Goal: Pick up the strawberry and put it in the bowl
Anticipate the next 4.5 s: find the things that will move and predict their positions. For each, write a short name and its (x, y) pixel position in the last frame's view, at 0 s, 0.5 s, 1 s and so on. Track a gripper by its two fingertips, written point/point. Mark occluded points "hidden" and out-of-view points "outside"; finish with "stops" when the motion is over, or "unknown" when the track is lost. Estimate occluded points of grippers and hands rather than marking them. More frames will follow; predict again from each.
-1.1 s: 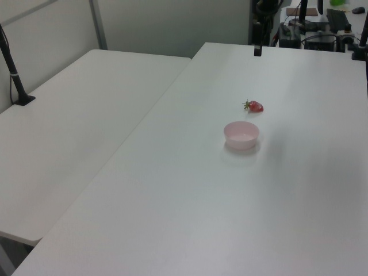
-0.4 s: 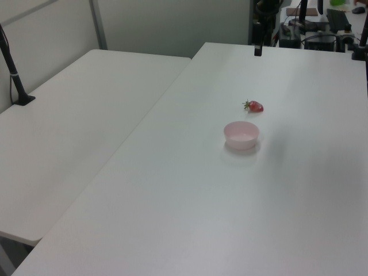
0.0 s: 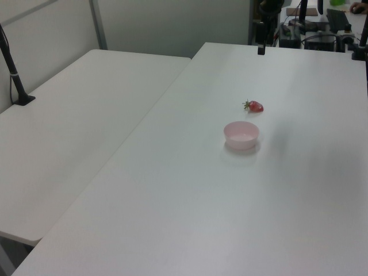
red strawberry: (255, 106) (255, 106) (255, 106) (255, 107) (255, 107) (254, 101) (250, 93) (244, 105) (243, 135) (244, 133)
gripper: (269, 45)/(261, 55) (264, 67)/(258, 78) (259, 91)/(255, 102) (256, 100)/(253, 110) (255, 103)/(253, 112) (254, 101)/(252, 108) (249, 83)/(248, 90) (243, 103)/(242, 111) (242, 115)/(239, 129) (261, 66)/(252, 78)

